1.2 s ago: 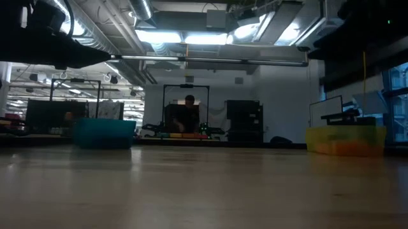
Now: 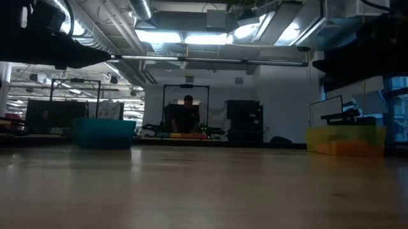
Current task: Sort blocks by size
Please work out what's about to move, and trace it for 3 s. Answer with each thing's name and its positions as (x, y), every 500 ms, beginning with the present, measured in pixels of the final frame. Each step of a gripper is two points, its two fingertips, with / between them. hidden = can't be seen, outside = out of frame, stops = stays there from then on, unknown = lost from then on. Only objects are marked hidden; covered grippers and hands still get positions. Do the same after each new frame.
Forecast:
robot's right gripper: (327, 57)/(315, 67) (313, 73)/(312, 80) (314, 72)/(312, 79) (321, 65)/(313, 74) stops

